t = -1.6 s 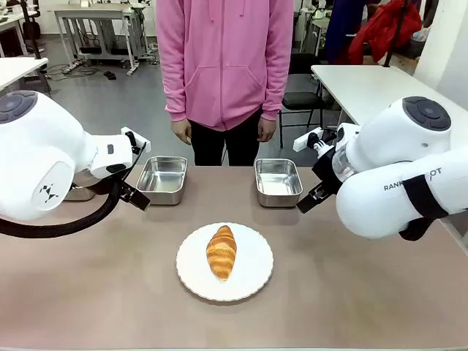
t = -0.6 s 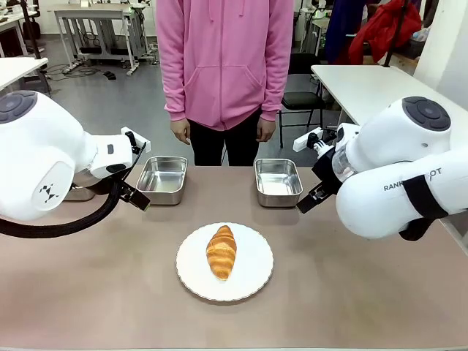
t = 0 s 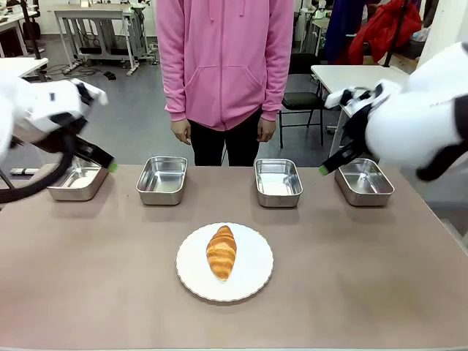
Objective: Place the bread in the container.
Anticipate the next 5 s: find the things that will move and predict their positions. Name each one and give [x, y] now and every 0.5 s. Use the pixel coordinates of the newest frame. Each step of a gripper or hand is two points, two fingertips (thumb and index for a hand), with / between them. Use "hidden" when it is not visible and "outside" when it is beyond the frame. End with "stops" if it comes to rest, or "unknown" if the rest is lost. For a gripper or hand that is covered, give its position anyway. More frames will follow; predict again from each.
robot's left gripper: [115, 170]/[89, 157] [50, 146]/[35, 134] [19, 147]/[12, 131] [15, 150]/[7, 134] [3, 136]/outside outside outside outside stops
robot's right gripper: [349, 156]/[326, 169] [401, 144]/[386, 154] [411, 145]/[401, 153] [411, 146]/[401, 154] [414, 133]/[405, 141] [415, 131]/[407, 138] stops

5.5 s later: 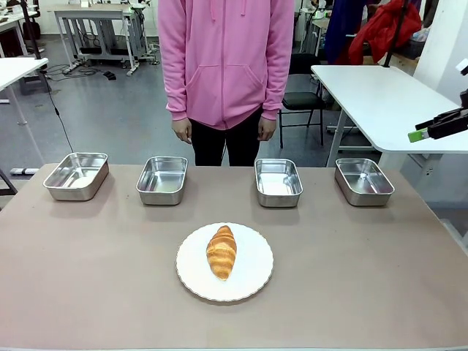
hand on the left: [190, 137]/[191, 144] [190, 137]/[191, 143] [190, 137]/[191, 144] [190, 137]/[191, 144] [190, 137]/[190, 145] [189, 140]/[189, 147] [191, 138]/[191, 145] [195, 137]/[195, 144] [208, 139]/[208, 145] [209, 139]/[209, 145] [197, 138]/[197, 145]
hand on the right: [260, 135]/[259, 140] [260, 134]/[258, 139] [260, 134]/[258, 139] [260, 135]/[259, 140] [260, 135]/[259, 140] [260, 135]/[258, 141] [264, 142]/[269, 148] [267, 148]/[277, 155] [269, 150]/[275, 159] stops

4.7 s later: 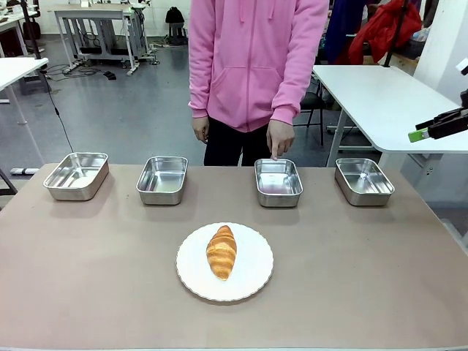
hand on the left: [206, 137]/[206, 144] [190, 139]/[191, 146] [185, 141]/[186, 148] stops
robot's right gripper: [416, 131]/[409, 138] [397, 119]/[387, 125] [321, 124]/[299, 129] [278, 172]/[249, 177] [268, 184]/[237, 187] [270, 187]/[239, 190] [248, 214]/[212, 212] [237, 234]/[200, 234] [238, 245]/[200, 244] [240, 255]/[203, 254] [238, 259]/[205, 258]

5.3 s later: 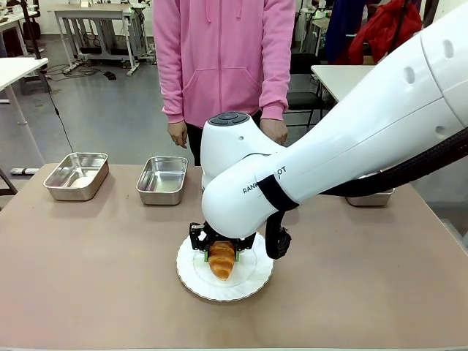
golden croissant: [222, 252] [222, 254] [240, 223] [258, 192] [271, 174] [274, 173] [278, 172] [279, 174] [276, 180] [274, 185] [274, 185]
robot's right gripper: [233, 261]/[209, 260] [230, 260]/[212, 259] [228, 254]/[216, 253] [256, 194]/[243, 194] [278, 174]/[267, 175] [284, 174]/[274, 174] [285, 175]/[270, 175] [287, 171]/[267, 172] [294, 169]/[265, 169] stops

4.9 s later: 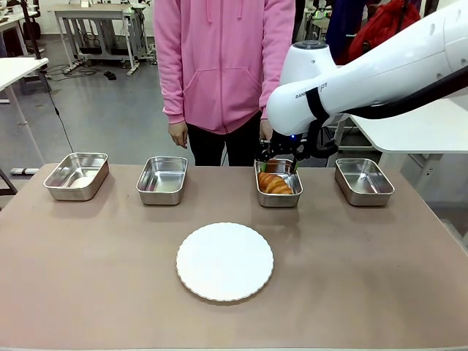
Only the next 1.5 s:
hand on the right: [264, 146]/[273, 157] [260, 137]/[262, 145] [260, 136]/[261, 142] [260, 135]/[260, 140]
robot's right gripper: [293, 169]/[264, 170] [290, 164]/[261, 165] [306, 161]/[271, 162] [323, 191]/[284, 193]

